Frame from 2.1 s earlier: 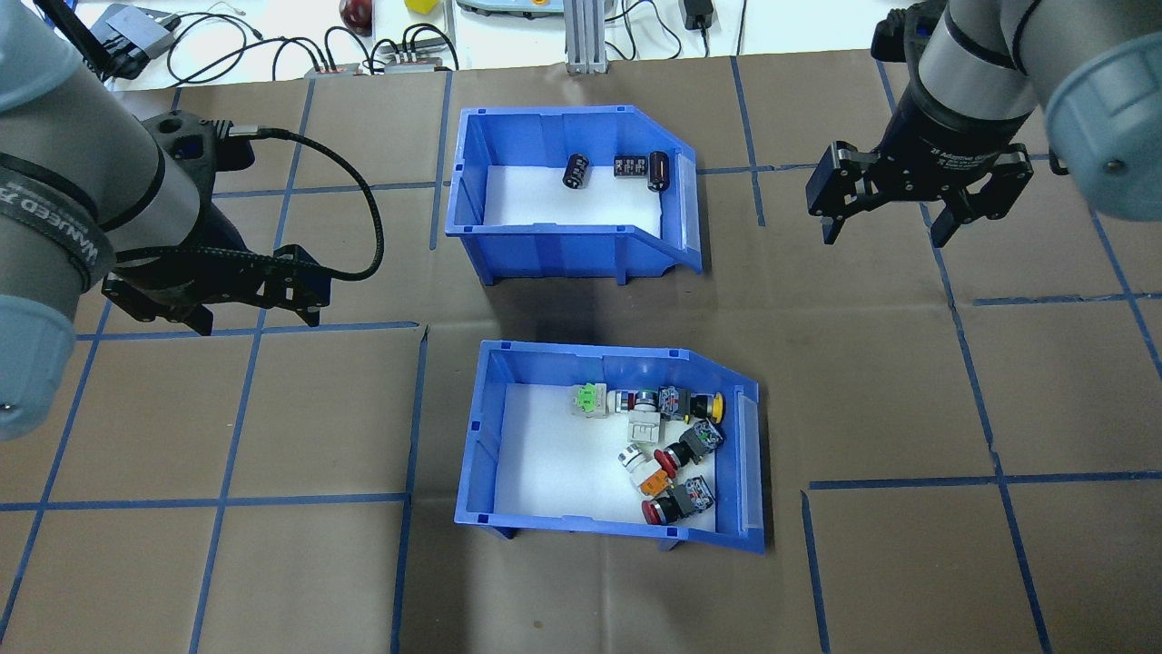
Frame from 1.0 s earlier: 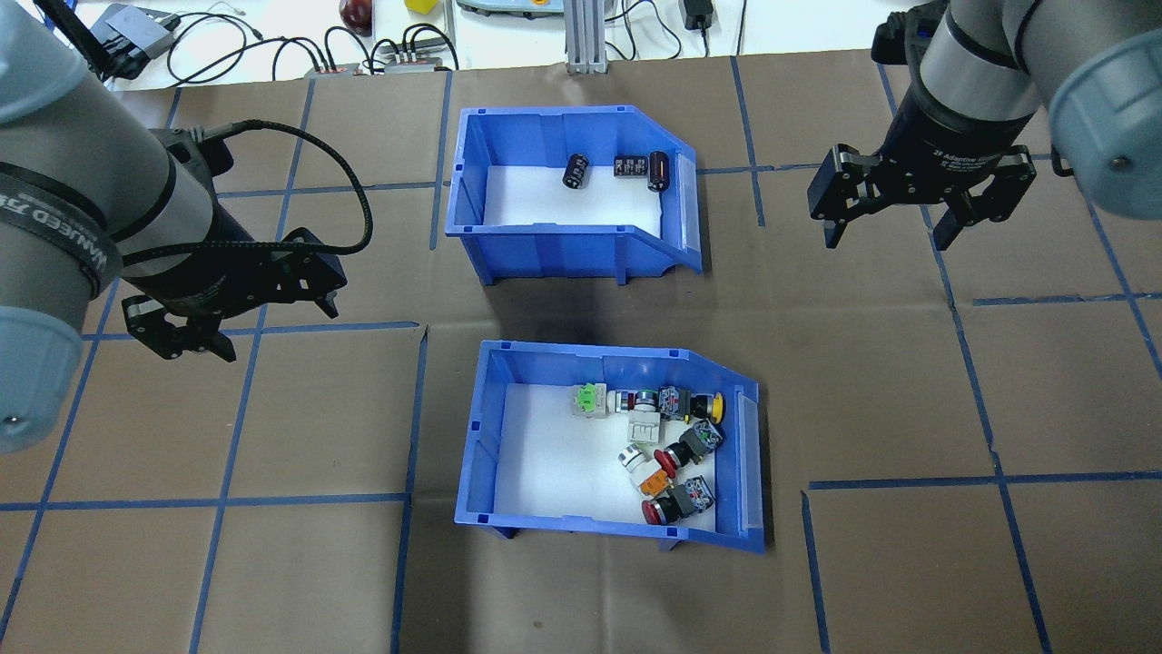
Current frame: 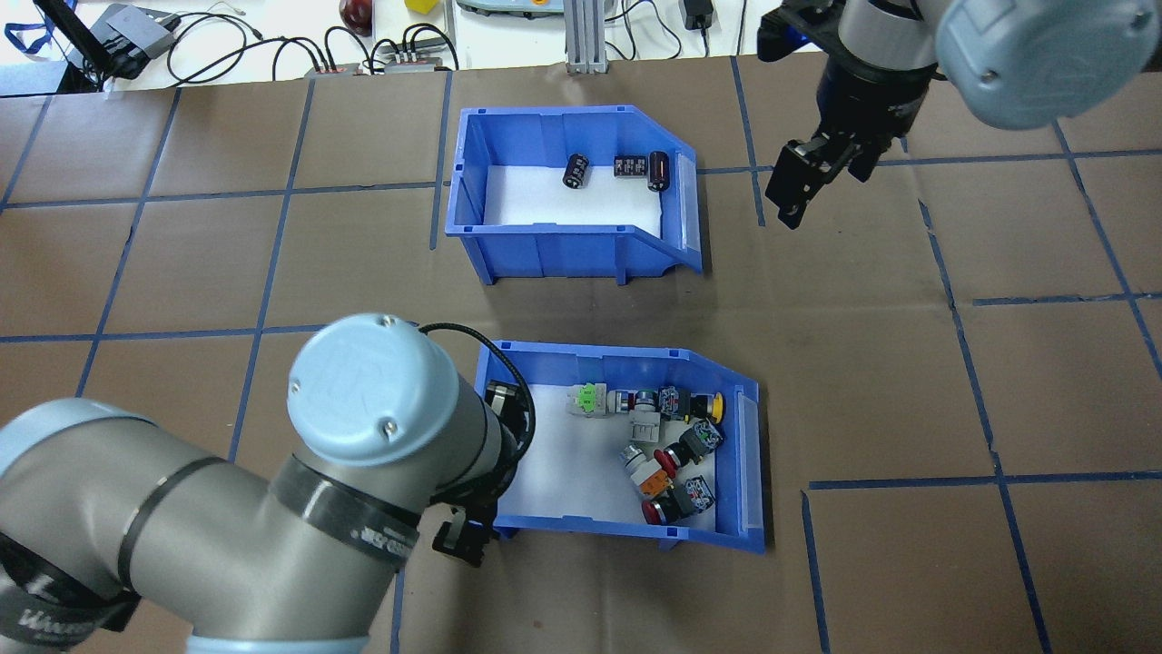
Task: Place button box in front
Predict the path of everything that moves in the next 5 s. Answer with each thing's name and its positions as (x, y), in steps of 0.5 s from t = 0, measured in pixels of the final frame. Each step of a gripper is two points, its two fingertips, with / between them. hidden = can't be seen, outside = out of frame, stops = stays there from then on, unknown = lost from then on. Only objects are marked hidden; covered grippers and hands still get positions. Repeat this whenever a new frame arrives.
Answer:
blue bin with push buttons: (610, 443) (610, 443) (610, 443) (608, 438) (605, 428) (549, 404) (507, 393) (478, 383) (433, 345) (401, 257) (466, 193)
blue bin with black capacitors: (574, 193) (574, 193) (574, 193) (574, 193) (574, 193) (574, 193) (572, 182) (616, 116) (745, 71) (856, 82) (929, 133)
robot's left gripper: (486, 529)/(516, 442) (548, 555)/(560, 468) (586, 549)/(592, 486) (590, 525)/(590, 525) (584, 514)/(584, 514) (529, 488)/(529, 488) (480, 483)/(480, 483) (455, 475)/(455, 475) (410, 429)/(410, 429) (368, 323)/(368, 323) (444, 251)/(444, 251)
robot's right gripper: (790, 221)/(855, 178) (688, 179)/(723, 123) (582, 202)/(598, 142) (542, 239)/(551, 181) (537, 264)/(545, 209) (545, 262)/(547, 248) (550, 239)/(551, 237) (588, 171)/(588, 169) (727, 121)/(727, 119) (848, 131)/(847, 129) (927, 186)/(926, 184)

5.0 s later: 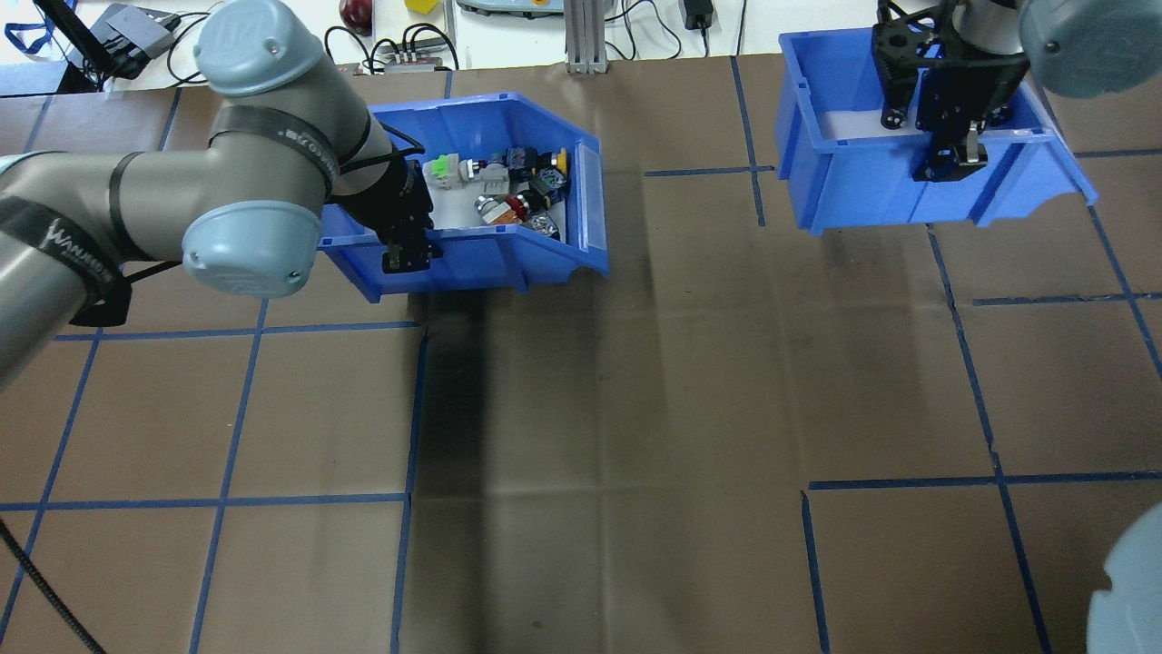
blue bin with push buttons: (457, 194) (545, 178) (594, 175) (596, 184) stops
blue bin with black capacitors: (928, 129) (946, 173) (953, 206) (958, 223) (958, 240) (934, 278) (892, 311) (792, 343) (677, 373) (665, 402) (665, 425)
robot's left gripper: (436, 254)/(436, 254) (526, 231)/(526, 231) (584, 237)/(583, 222) (568, 251)/(568, 199) (539, 234)/(541, 177) (417, 281)/(469, 213) (277, 301)/(372, 282) (279, 288)/(369, 298) (267, 278)/(356, 285) (262, 270)/(352, 277) (257, 270)/(346, 276)
robot's right gripper: (922, 182)/(922, 179) (958, 229)/(957, 226) (964, 271)/(962, 268) (963, 284)/(962, 281) (964, 306)/(962, 303) (946, 355)/(944, 350) (888, 390)/(887, 386) (776, 427)/(776, 422) (662, 461)/(662, 455) (636, 487)/(636, 482) (648, 515)/(648, 510)

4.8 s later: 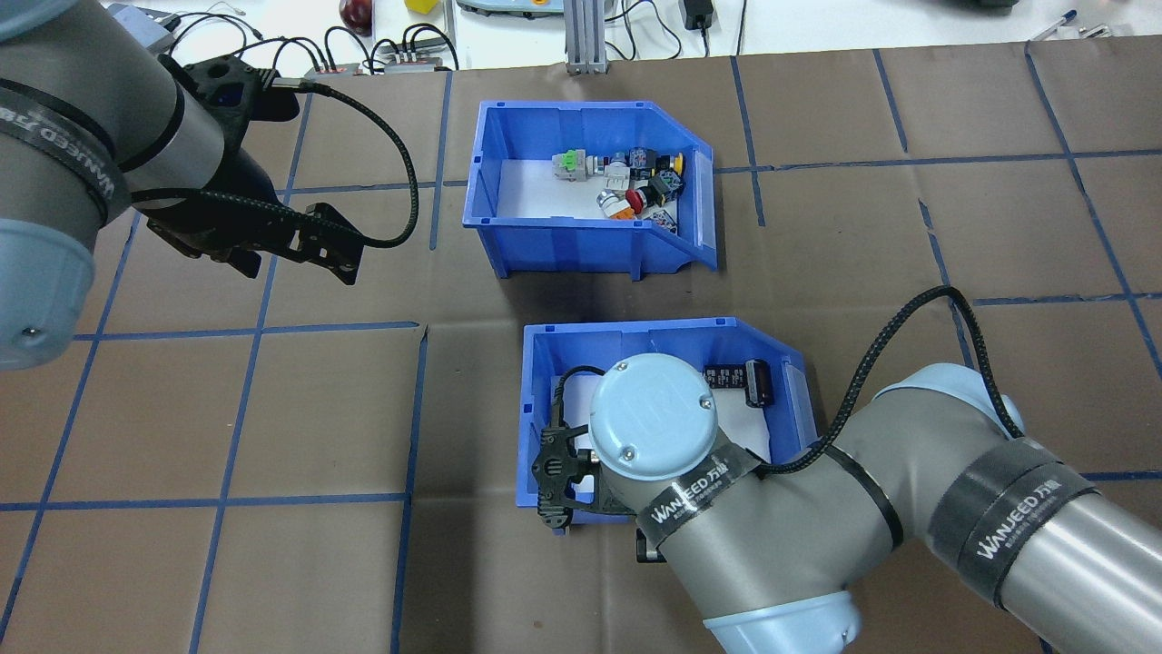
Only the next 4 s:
robot's left gripper: (261, 270)/(350, 277) (238, 272)/(327, 275) (231, 273)/(320, 275) (231, 274)/(320, 275) (230, 273)/(320, 275) (234, 277)/(324, 277) (232, 316)/(325, 307) (234, 331)/(331, 321) (232, 333)/(331, 328)
robot's right gripper: (646, 509)/(646, 503) (648, 518)/(647, 509) (646, 551)/(641, 465) (635, 511)/(634, 423) (680, 415)/(701, 330) (803, 293)/(866, 236) (849, 203)/(946, 183) (843, 220)/(943, 219) (841, 221)/(942, 222)

